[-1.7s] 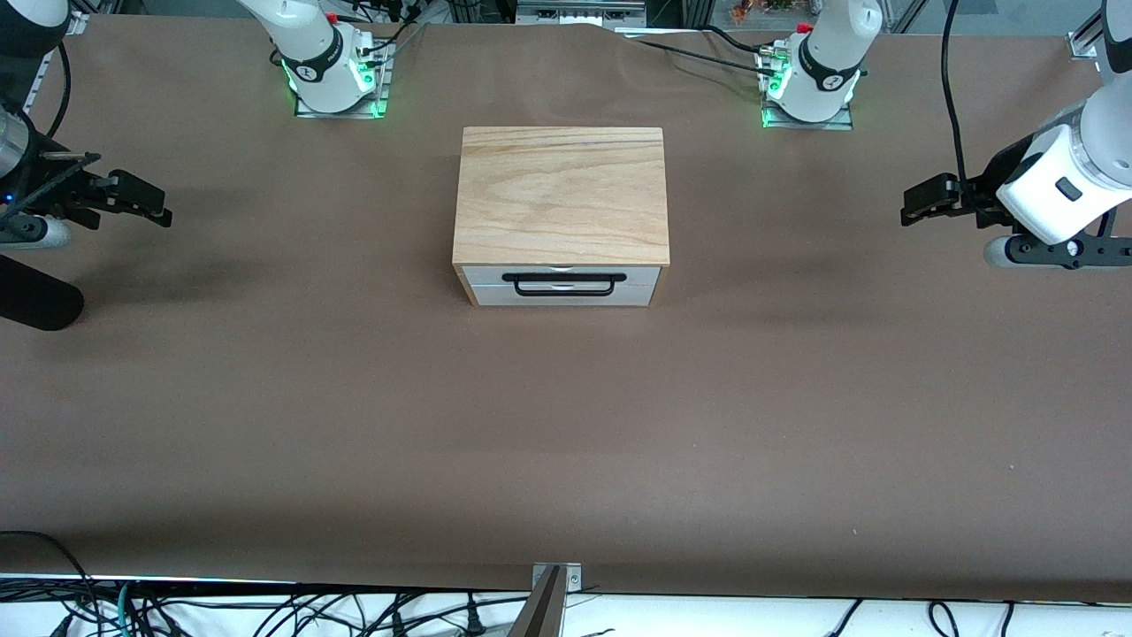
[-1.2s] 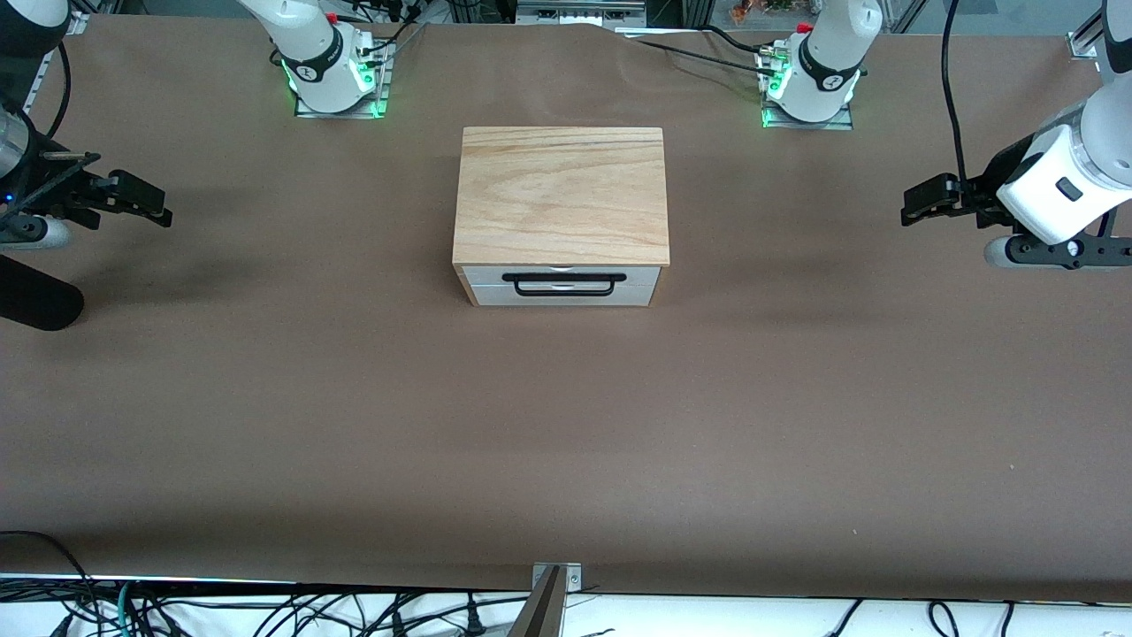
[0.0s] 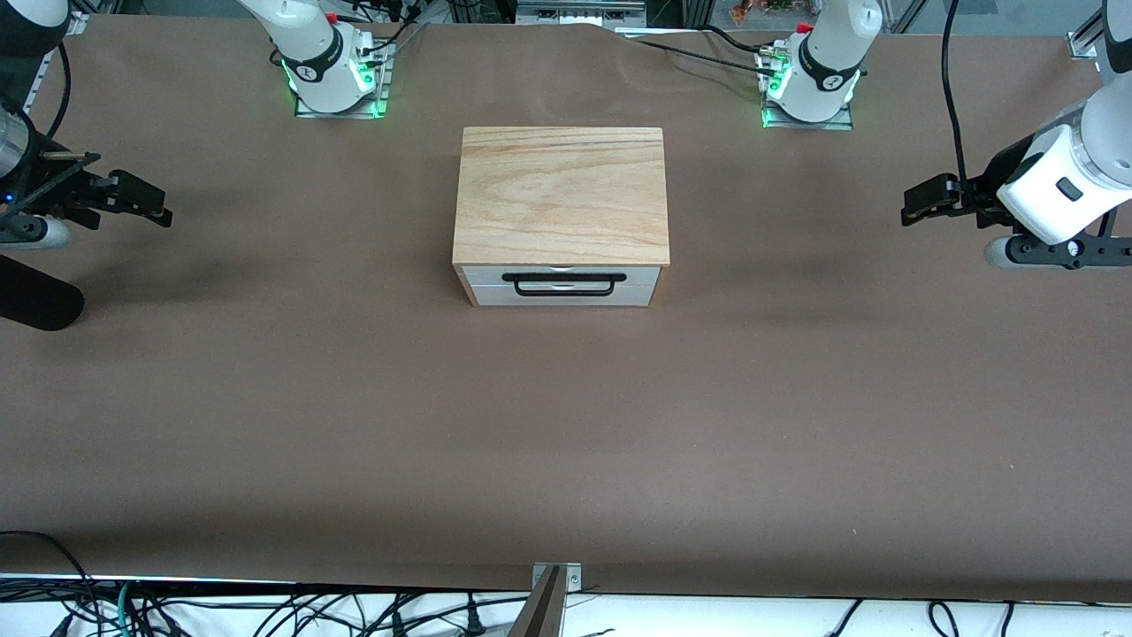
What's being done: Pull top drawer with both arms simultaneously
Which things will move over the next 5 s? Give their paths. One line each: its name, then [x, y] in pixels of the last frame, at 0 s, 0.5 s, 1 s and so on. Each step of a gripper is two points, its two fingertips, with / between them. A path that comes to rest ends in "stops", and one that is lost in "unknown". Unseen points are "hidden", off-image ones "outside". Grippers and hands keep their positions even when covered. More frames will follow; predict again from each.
robot's left gripper: [905, 218]/[974, 220] [902, 221]/[970, 223] [898, 228]/[965, 231] [846, 258]/[906, 264] [765, 290]/[811, 297] [704, 303]/[734, 318] [660, 304]/[678, 325] [642, 290]/[651, 311] [620, 282]/[629, 305] [606, 276]/[612, 294] [603, 281]/[606, 289]
robot's right gripper: [100, 223]/[166, 221] [100, 223]/[166, 221] [118, 219]/[182, 215] [173, 230]/[230, 222] [251, 247]/[292, 239] [355, 275]/[377, 263] [412, 296]/[419, 281] [481, 308]/[485, 290] [516, 298]/[519, 284] [526, 296]/[526, 287] [527, 293]/[527, 288]

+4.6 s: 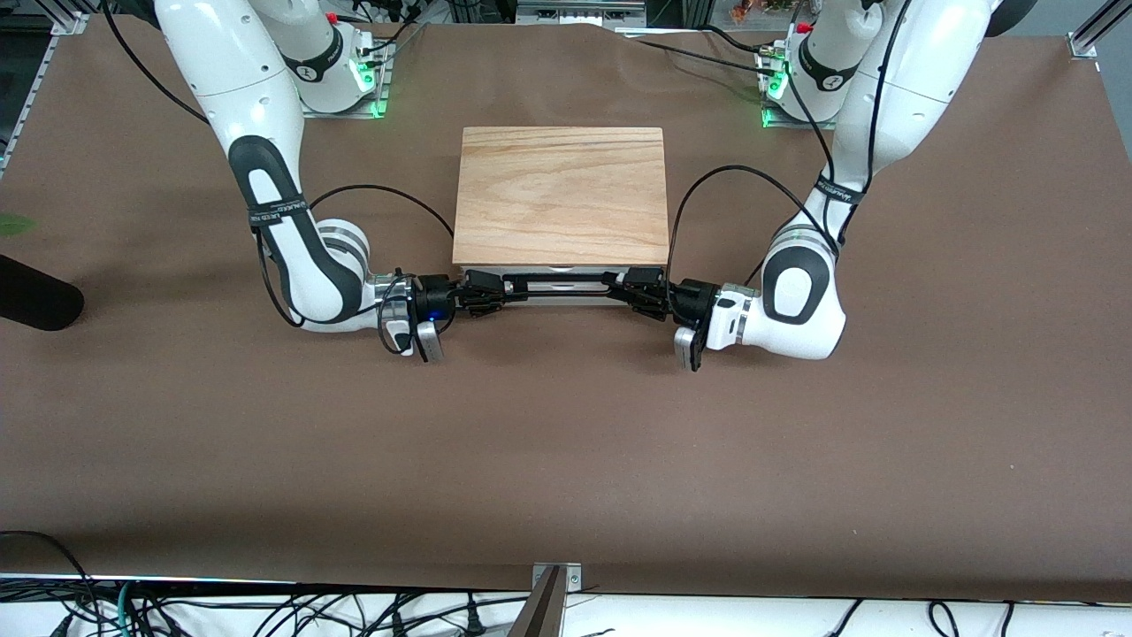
wooden top drawer with white front and black handle: [562, 232] [562, 232] [562, 235] [562, 254] [562, 277] [562, 300] [562, 314] stops
robot's left gripper: [604, 277]/[608, 291] [603, 283]/[606, 289] [603, 287]/[605, 291] [604, 307]/[606, 311] [607, 335]/[609, 340] [608, 359]/[610, 363] [607, 374]/[609, 378] [608, 383]/[610, 388] [616, 387]/[627, 404] [619, 389]/[631, 407] [646, 382]/[660, 400]
robot's right gripper: [527, 293]/[527, 288] [526, 293]/[527, 289] [526, 295]/[526, 290] [526, 316]/[526, 311] [528, 347]/[528, 343] [528, 371]/[528, 367] [526, 385]/[526, 381] [522, 394]/[523, 381] [509, 399]/[511, 379] [481, 401]/[493, 376] [383, 405]/[414, 373]

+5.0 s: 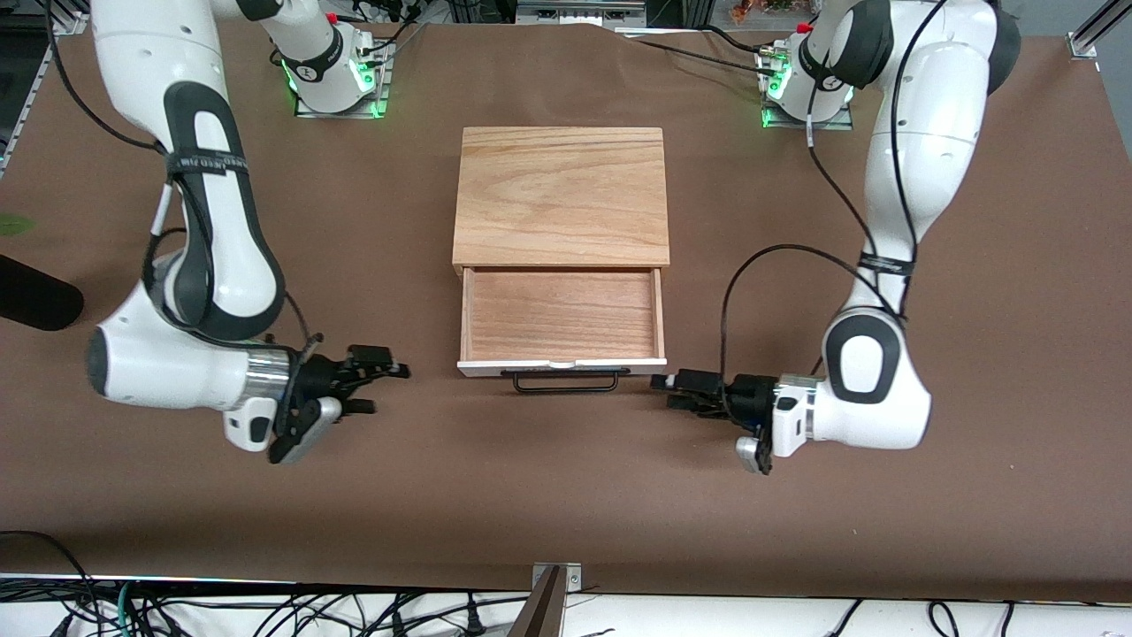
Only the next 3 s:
robot's left gripper: [652, 381]/[666, 399] [720, 368]/[741, 390] [776, 369]/[805, 394] [861, 371]/[901, 398] [920, 348]/[979, 378] [947, 264]/[1021, 279] [938, 236]/[1010, 248]
robot's right gripper: [372, 405]/[404, 372] [217, 382]/[267, 344] [126, 317]/[191, 289] [113, 254]/[178, 246] [114, 226]/[177, 231] [90, 225]/[156, 231] [90, 231]/[156, 237]

